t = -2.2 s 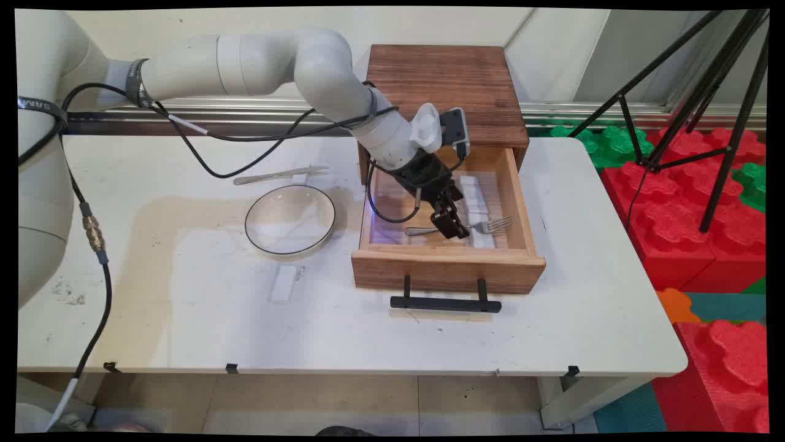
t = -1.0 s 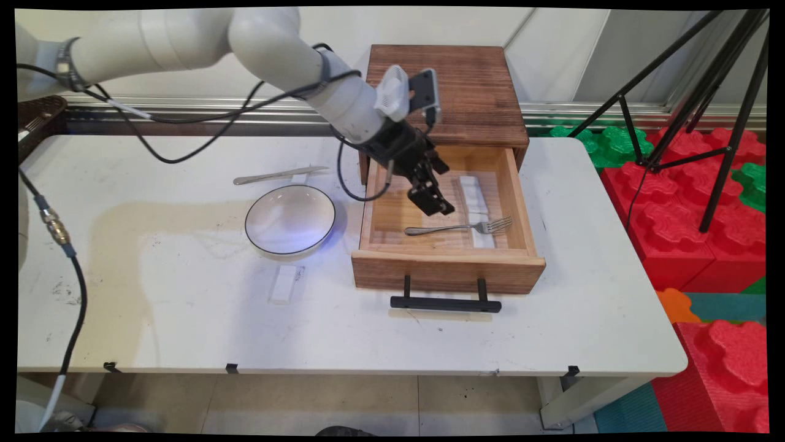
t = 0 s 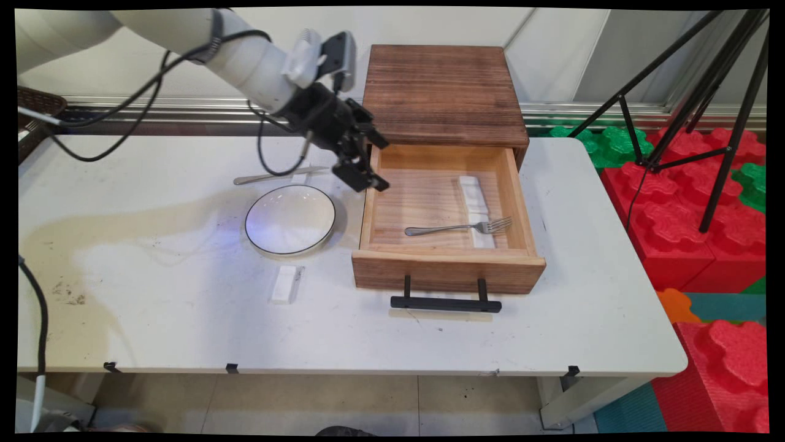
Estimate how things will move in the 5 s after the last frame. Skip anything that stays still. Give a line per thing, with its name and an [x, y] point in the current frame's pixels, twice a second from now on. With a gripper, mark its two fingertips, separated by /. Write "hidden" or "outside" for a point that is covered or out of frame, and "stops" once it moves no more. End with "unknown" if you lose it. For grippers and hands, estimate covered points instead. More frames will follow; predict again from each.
black robot gripper: [386, 187]/[386, 145] [353, 183]/[354, 141] [315, 173]/[319, 133] [292, 168]/[293, 130] [277, 171]/[276, 136] [270, 178]/[268, 144] [266, 185]/[264, 153] [270, 182]/[268, 162] [274, 178]/[273, 170] [274, 178]/[273, 171] [272, 172]/[270, 165]

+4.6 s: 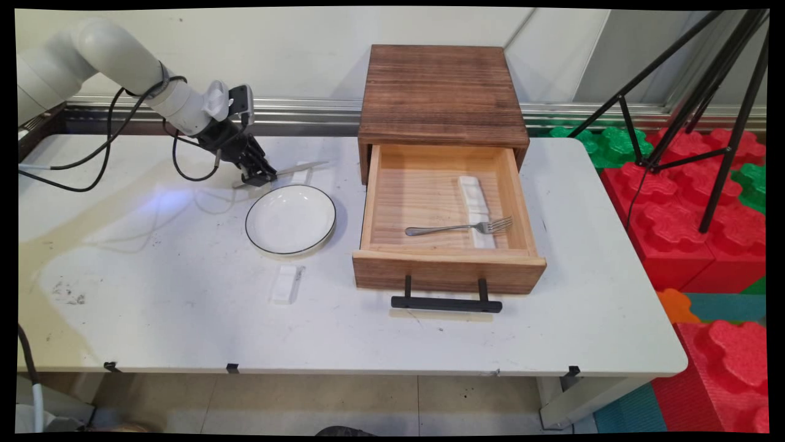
silver table knife: [281, 172] [277, 165] [286, 151] [295, 137] [329, 130] [368, 125] [411, 130] [446, 144] [456, 159] [456, 171] [454, 179]
black robot gripper: [273, 178]/[272, 171] [271, 170]/[270, 164] [279, 158]/[278, 151] [287, 145]/[287, 138] [319, 138]/[319, 130] [358, 132]/[358, 125] [400, 138]/[399, 130] [435, 151]/[434, 144] [446, 166]/[445, 159] [448, 177]/[447, 170] [445, 185]/[444, 178]

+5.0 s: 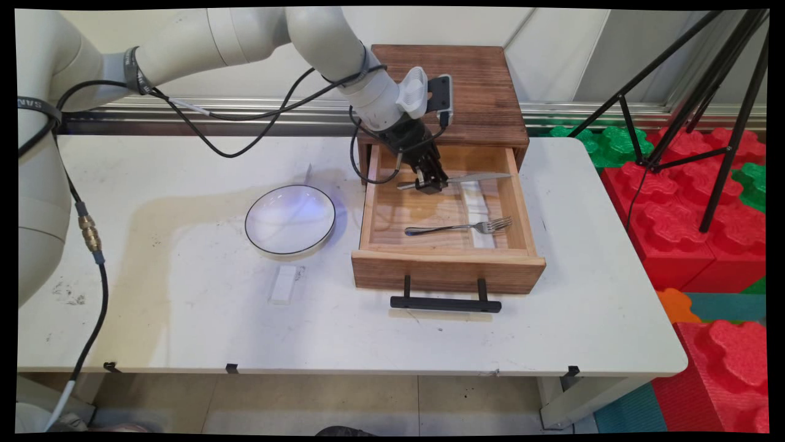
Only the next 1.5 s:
silver table knife: [454, 179] [451, 185] [448, 192] [445, 196]
black robot gripper: [445, 185]/[444, 178] [444, 192]/[443, 176] [444, 199]/[442, 174] [443, 204]/[442, 172]

